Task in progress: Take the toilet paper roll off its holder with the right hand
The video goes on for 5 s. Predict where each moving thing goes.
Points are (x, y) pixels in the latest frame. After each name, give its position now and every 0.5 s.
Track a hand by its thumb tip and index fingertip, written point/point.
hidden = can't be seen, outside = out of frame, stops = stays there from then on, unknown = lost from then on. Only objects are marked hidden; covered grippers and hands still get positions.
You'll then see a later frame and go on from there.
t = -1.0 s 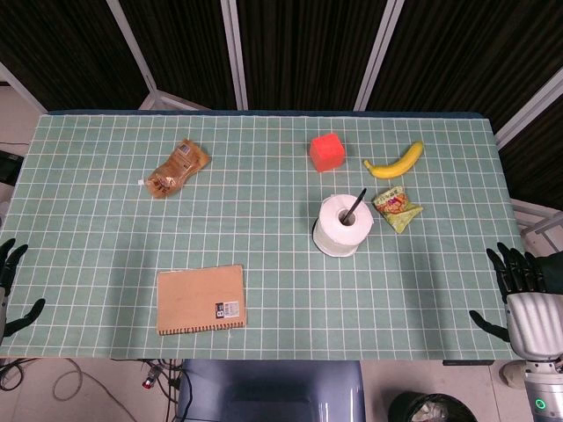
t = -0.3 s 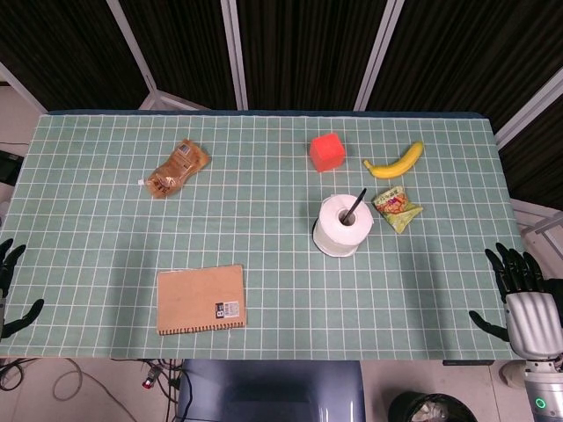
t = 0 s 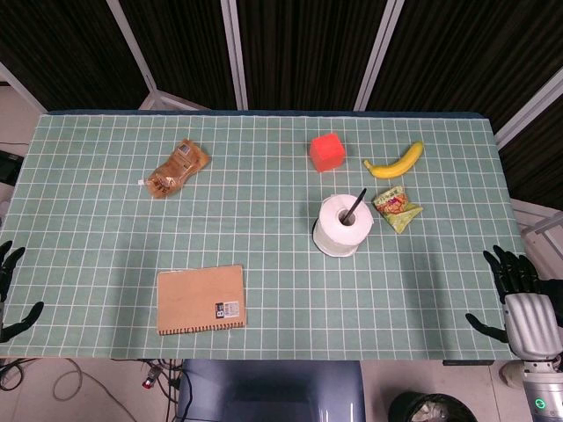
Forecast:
white toilet paper roll: (342, 225) (342, 225) (342, 225) (342, 225) (340, 224) (340, 219) (340, 210) (360, 169) (432, 117) (466, 164) (424, 242)
black wire roll holder: (339, 224) (339, 224) (339, 224) (339, 224) (339, 224) (337, 220) (335, 219) (331, 212) stops
left robot hand: (41, 303)/(24, 249) (33, 302)/(12, 247) (33, 300)/(11, 245) (32, 300)/(11, 245) (30, 299)/(9, 245) (30, 299)/(8, 244) (30, 299)/(8, 244) (31, 300)/(9, 245) (32, 300)/(10, 246) stops
right robot hand: (467, 315)/(485, 251) (429, 308)/(454, 243) (371, 273)/(392, 220) (347, 252)/(369, 202) (336, 248)/(363, 202) (332, 240)/(362, 199) (332, 231)/(365, 190) (352, 199)/(393, 145) (415, 154)/(477, 103) (450, 194)/(505, 158) (415, 268)/(455, 223)

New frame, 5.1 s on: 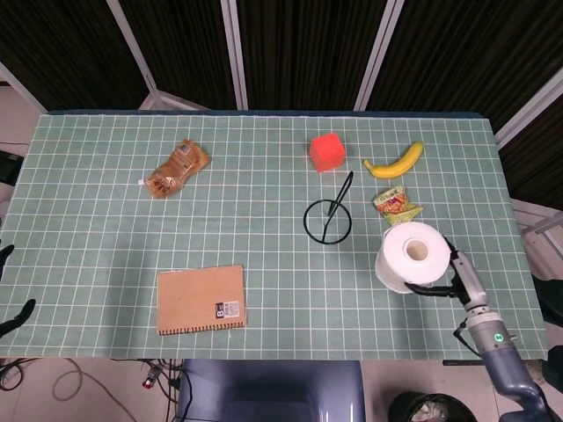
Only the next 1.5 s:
white toilet paper roll: (413, 258) (360, 272) (336, 269) (334, 272)
right robot hand: (406, 284)/(442, 236) (356, 299)/(386, 251) (331, 296)/(357, 246) (331, 300)/(346, 241)

